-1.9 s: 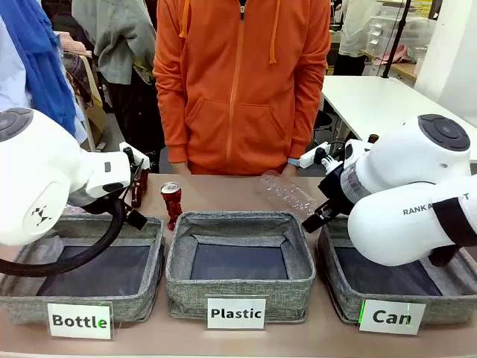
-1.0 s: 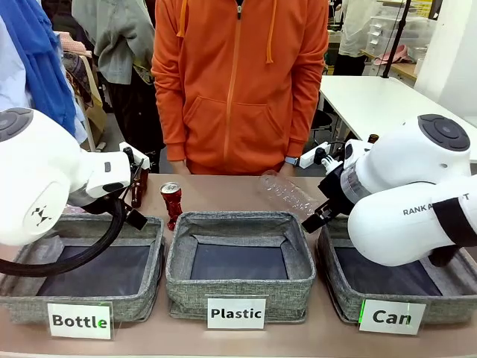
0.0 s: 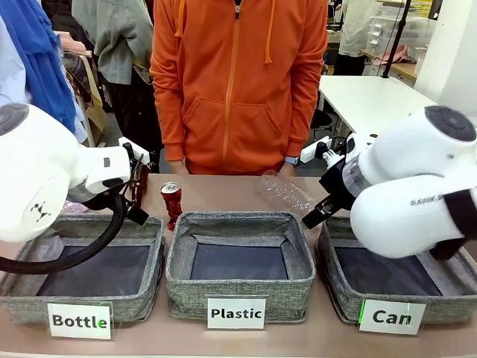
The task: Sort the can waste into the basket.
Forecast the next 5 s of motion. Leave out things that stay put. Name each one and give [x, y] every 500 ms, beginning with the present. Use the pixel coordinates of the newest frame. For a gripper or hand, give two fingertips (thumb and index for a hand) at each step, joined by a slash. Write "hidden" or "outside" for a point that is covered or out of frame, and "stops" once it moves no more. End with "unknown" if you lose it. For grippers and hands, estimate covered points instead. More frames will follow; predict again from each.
brown glass bottle: [364, 165] [364, 165] [364, 165] [364, 165] [364, 165] [362, 163] [320, 152] [262, 143] [207, 164] [150, 203] [104, 240]
hand on the left: [188, 179]/[182, 188] [188, 179]/[182, 188] [188, 179]/[182, 188] [188, 178]/[182, 187] [188, 178]/[182, 187] [187, 178]/[181, 187] [195, 175]/[188, 182] [222, 142]/[219, 165] [209, 147]/[198, 175] [161, 188]/[136, 209] [121, 227]/[86, 244]
hand on the right: [279, 181]/[284, 190] [281, 181]/[287, 190] [284, 180]/[289, 189] [289, 175]/[294, 183] [337, 158]/[356, 159] [373, 152]/[386, 152] [339, 148]/[342, 155] [273, 143]/[279, 155] [255, 149]/[260, 160] [264, 159]/[269, 168] [276, 169]/[279, 176]
robot's left gripper: [145, 221]/[119, 204] [135, 183]/[110, 186] outside outside outside outside [36, 170]/[39, 185] [102, 187]/[93, 187] [106, 182]/[97, 177] [93, 172]/[102, 154] outside
robot's right gripper: [329, 205]/[305, 223] [358, 187]/[335, 187] [469, 155]/outside outside outside outside stops

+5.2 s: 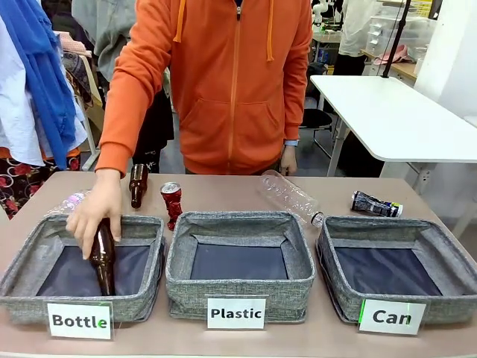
brown glass bottle: [103, 253] [107, 256] [109, 256] [109, 256] [109, 256] [109, 256] [109, 256] [110, 256] [113, 255] [115, 254] [116, 253]
large clear plastic bottle: [291, 198] [291, 198] [291, 198] [291, 198] [291, 198] [291, 198] [291, 198] [290, 196] [288, 192] [276, 160] [266, 149]
hand on the left: [118, 239]/[85, 258] [136, 192]/[122, 203] [156, 163]/[149, 169] [163, 170]/[156, 178] [170, 178]/[163, 187] [173, 179]/[167, 188] [181, 179]/[175, 188] stops
hand on the right: [283, 174]/[288, 180] [273, 176]/[277, 183] [267, 177]/[271, 185] [265, 178]/[270, 185] [263, 178]/[269, 186] [263, 170]/[266, 179] [270, 168]/[285, 180] [281, 182]/[318, 198] [279, 184]/[315, 199] [281, 147]/[288, 178] [280, 135]/[263, 171]
robot's left gripper: outside outside outside/[12, 178] [99, 203]/[111, 186] [100, 202]/[111, 185] [132, 207]/[143, 192] [152, 198]/[157, 180] [164, 209]/[167, 191] [171, 212]/[175, 194] [177, 212]/[181, 195] [183, 205]/[185, 199]

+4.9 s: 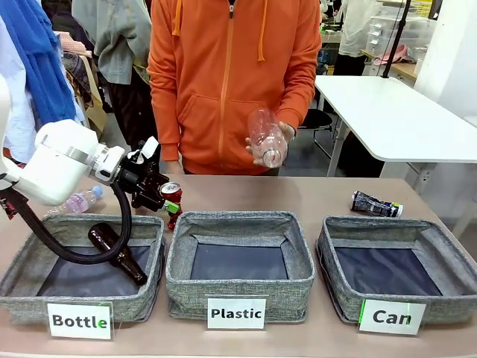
crushed red can: [172, 205] [172, 204] [136, 179] [40, 175] [31, 196] [106, 207] [239, 214] [371, 220] [422, 222] [423, 224] [419, 246]
large clear plastic bottle: [267, 137] [261, 196] [223, 256] [240, 256] stops
hand on the left: [183, 179]/[177, 188] [182, 177]/[175, 186] [180, 177]/[174, 186] [177, 179]/[170, 188] [171, 180]/[164, 189] outside outside outside outside outside outside
hand on the right: [281, 125]/[261, 163] [275, 178]/[271, 205] [284, 181]/[290, 222] [278, 159]/[250, 180] [268, 173]/[264, 185] [265, 178]/[271, 186] [267, 177]/[272, 186] [268, 177]/[273, 185] outside outside outside
robot's left gripper: [184, 205]/[185, 201] [186, 203]/[186, 203] [153, 181]/[153, 180] [66, 194]/[66, 194] [53, 221]/[53, 221] [160, 193]/[160, 193] [336, 196]/[336, 196] [440, 229]/[440, 229] [448, 234]/[448, 234] [454, 247]/[442, 223] [454, 245]/[444, 225]

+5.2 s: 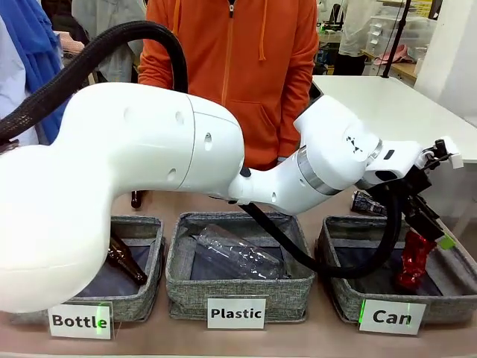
crushed red can: [414, 260] [418, 268] stops
small plastic bottle with blue cap: hidden [200, 210] [215, 239] [216, 266] [215, 270] stops
hand on the left: outside [208, 198]/[189, 221] [219, 218]/[212, 235] [219, 216]/[210, 230] [203, 181]/[197, 187] [188, 175]/[182, 181] [174, 178]/[167, 186] [167, 180]/[160, 189] [167, 179]/[160, 188] [188, 163]/[186, 174] [170, 174]/[157, 180]
hand on the right: outside outside outside outside outside outside outside [259, 179]/[265, 187] [262, 180]/[267, 188] [271, 181]/[276, 189] [278, 183]/[283, 191]
robot's left gripper: [454, 245]/[442, 220] [457, 240]/[442, 213] [468, 241]/[454, 210] [416, 231]/[408, 202] [420, 231]/[412, 202] [381, 221]/[374, 195] [289, 177]/[274, 165] [116, 154]/[111, 168] [3, 121]/[19, 154] [13, 112]/[29, 146] [9, 112]/[26, 146]
robot's right gripper: outside outside outside outside outside outside outside [401, 194]/[407, 165] [384, 219]/[391, 182] [381, 220]/[386, 184] [381, 220]/[386, 184]

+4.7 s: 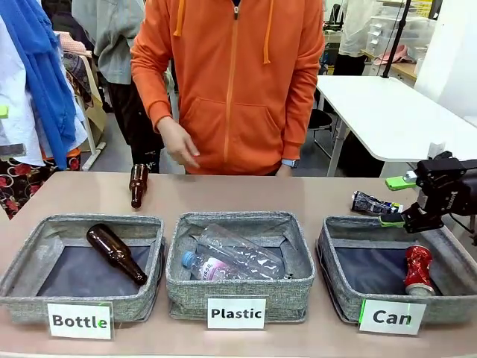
brown glass bottle: [138, 184] [139, 185] [177, 163] [153, 181] [128, 198] [73, 257] [72, 284] stops
hand on the left: [198, 154]/[198, 166] [151, 187]/[130, 189] [183, 150]/[169, 175] [163, 162]/[149, 191] [143, 174]/[128, 208] [84, 238]/[52, 252] [101, 266]/[73, 277] [131, 232]/[98, 250] [175, 173]/[166, 182] [166, 177]/[159, 186] outside
hand on the right: [275, 182]/[280, 190] [280, 183]/[285, 192] [278, 183]/[283, 192] [278, 183]/[283, 192] [277, 183]/[282, 192] [277, 182]/[282, 190] [277, 180]/[282, 189] [273, 180]/[278, 189] [266, 181]/[271, 189] [257, 180]/[263, 188] [256, 179]/[261, 187]
robot's left gripper: [10, 112]/[27, 146] [10, 113]/[27, 146] [10, 113]/[27, 147] [10, 113]/[27, 147] [10, 113]/[27, 147] outside outside outside outside/[6, 217] [51, 203]/[52, 237] [42, 199]/[44, 234]
robot's right gripper: [381, 220]/[386, 184] [381, 220]/[386, 184] [388, 201]/[375, 174] [425, 186]/[389, 176] [427, 187]/[389, 177] [411, 179]/[384, 185] [382, 177]/[366, 190] [380, 187]/[366, 199] [373, 193]/[359, 205] [365, 200]/[351, 212] [359, 210]/[357, 211]

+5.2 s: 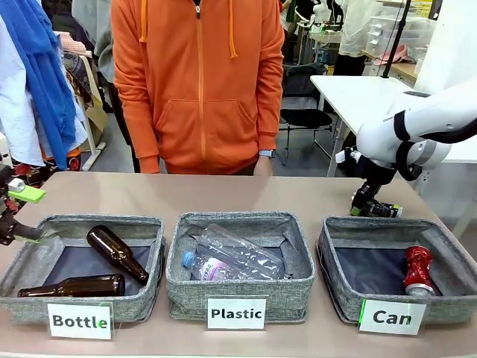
crushed red can: [419, 271] [419, 271] [419, 271] [419, 271] [419, 271] [419, 271] [429, 274] stops
crushed black can: [376, 207] [376, 207] [387, 188] [412, 187] [417, 223] [419, 225] [365, 268] stops
hand on the right: [255, 178]/[261, 186] [254, 179]/[260, 187] [258, 180]/[264, 188] [269, 182]/[274, 190] [273, 183]/[279, 192] stops
robot's right gripper: [360, 210]/[357, 212] [362, 208]/[356, 214] [372, 181]/[365, 187] [390, 185]/[383, 193] [390, 228]/[395, 240] [392, 220]/[402, 241] [391, 218]/[402, 242] [379, 217]/[385, 229] [369, 201]/[374, 178] [374, 187]/[385, 153] [373, 192]/[382, 159]

